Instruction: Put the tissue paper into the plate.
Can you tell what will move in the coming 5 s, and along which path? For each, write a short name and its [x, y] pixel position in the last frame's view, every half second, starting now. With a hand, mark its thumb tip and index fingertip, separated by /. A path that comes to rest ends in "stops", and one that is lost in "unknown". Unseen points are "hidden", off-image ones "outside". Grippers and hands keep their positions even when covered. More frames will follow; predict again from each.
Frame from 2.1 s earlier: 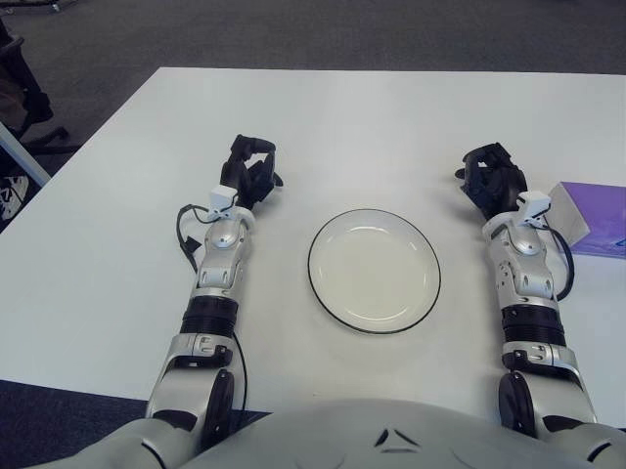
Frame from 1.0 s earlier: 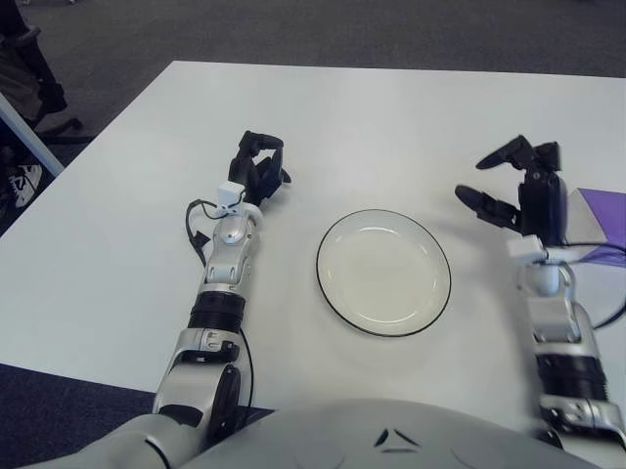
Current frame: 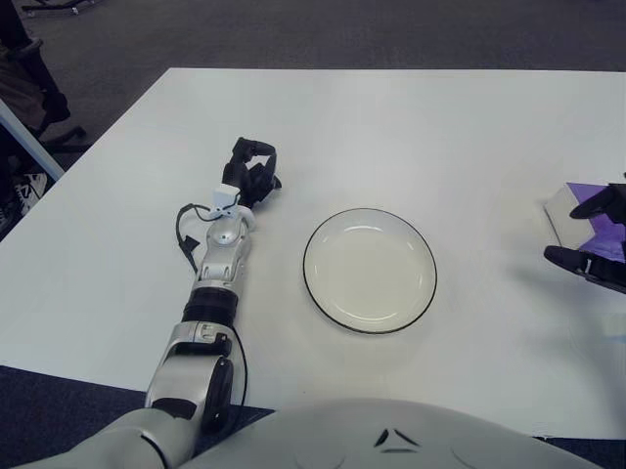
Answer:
purple tissue pack: [599, 221] [599, 221] [599, 221] [599, 220] [600, 217] [581, 206] [551, 199] [523, 194] [502, 190] [492, 188] [487, 188]
right robot hand: [546, 252]/[571, 215] [568, 263]/[592, 201] [588, 266]/[615, 195] [596, 261]/[622, 195] [595, 251]/[617, 192] [575, 243]/[593, 181] [549, 239]/[558, 174] [527, 236]/[525, 169] [511, 231]/[501, 166] [505, 227]/[489, 164] [503, 224]/[482, 161]

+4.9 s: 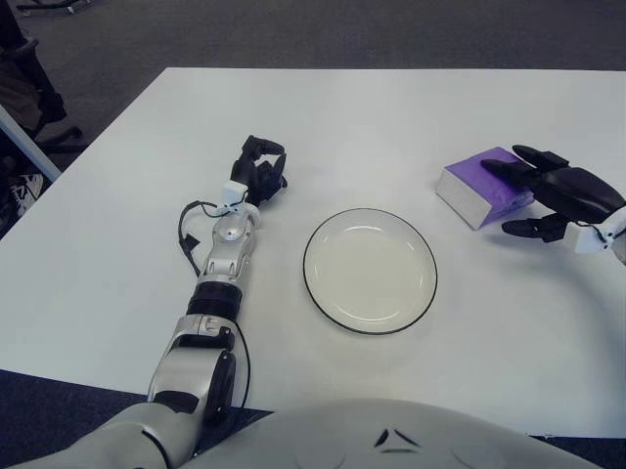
purple tissue pack: [486, 188] [492, 188] [492, 188] [492, 188] [490, 186] [487, 185] [485, 183] [482, 181] [480, 179] [478, 176] [447, 150]
right robot hand: [503, 227]/[481, 163] [505, 214]/[483, 152] [508, 205]/[486, 141] [499, 209]/[473, 152] [494, 210]/[465, 157] [490, 211]/[460, 158] [484, 210]/[459, 158] [477, 208]/[459, 158] [472, 207]/[459, 158] [469, 205]/[460, 156] [440, 187]/[432, 133]

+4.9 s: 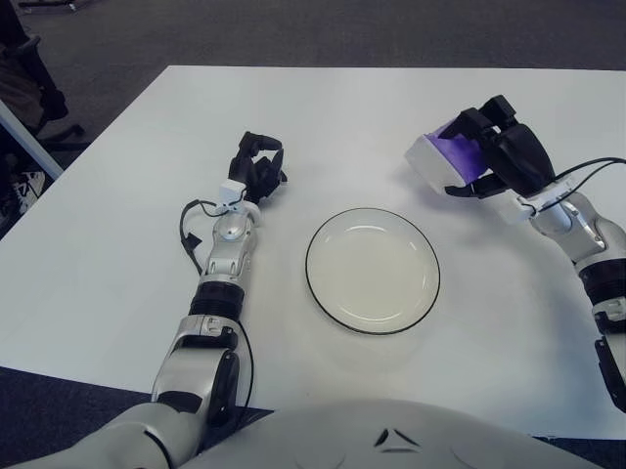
purple tissue pack: [454, 153] [419, 136] [389, 166] [382, 203] [381, 223] [383, 221] [383, 225] [381, 232] stops
right robot hand: [446, 190]/[438, 137] [417, 179]/[406, 120] [400, 210]/[374, 156] [403, 240]/[362, 185] [408, 258]/[359, 207] [407, 261]/[362, 211] [410, 261]/[357, 204] [416, 260]/[346, 189] [430, 241]/[359, 157] [450, 207]/[395, 117] [464, 176]/[434, 95]

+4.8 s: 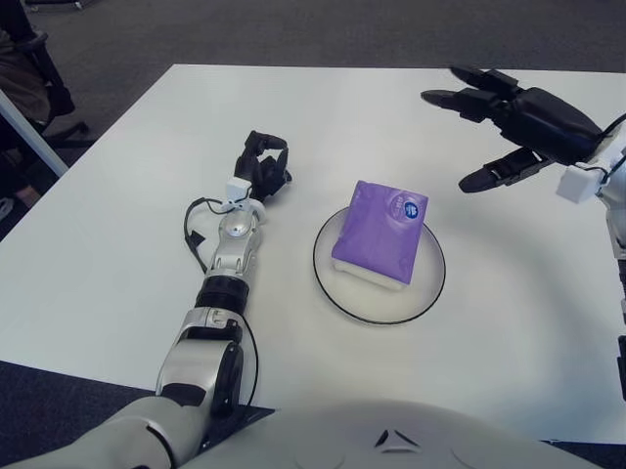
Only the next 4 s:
right robot hand: [462, 186]/[423, 95] [467, 162]/[452, 94] [471, 139]/[482, 94] [487, 140]/[487, 118] [478, 152]/[476, 139] [471, 160]/[468, 152] [468, 164]/[464, 158] stops

